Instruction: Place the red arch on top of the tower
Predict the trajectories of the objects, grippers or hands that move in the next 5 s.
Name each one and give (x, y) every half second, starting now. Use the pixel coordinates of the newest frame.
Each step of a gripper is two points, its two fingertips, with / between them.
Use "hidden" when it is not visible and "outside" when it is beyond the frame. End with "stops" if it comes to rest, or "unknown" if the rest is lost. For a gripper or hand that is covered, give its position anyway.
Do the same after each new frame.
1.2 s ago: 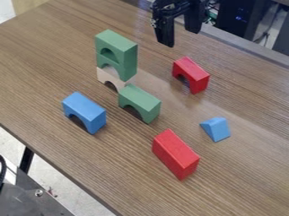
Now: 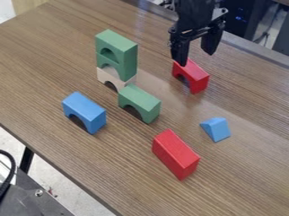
red arch block: (191, 75) (192, 74) (194, 74) (195, 73) (206, 44) (218, 9) hidden hidden (170, 0) (158, 1) (136, 4)
black robot gripper: (182, 65)/(210, 54) (184, 71)/(210, 60) (187, 77)/(210, 67) (190, 83)/(210, 73) (200, 55)/(220, 45) (212, 19)/(232, 9) outside outside outside (151, 8)/(166, 1) (132, 16)/(147, 6)

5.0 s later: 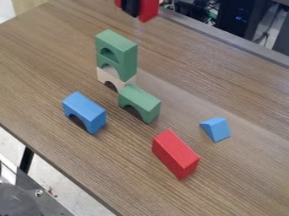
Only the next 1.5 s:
red arch block: (136, 4) (131, 12) (127, 21) (126, 26)
black robot gripper: (132, 16)/(147, 6) (126, 24)/(142, 14) (121, 33)/(139, 22) (120, 37)/(138, 26)

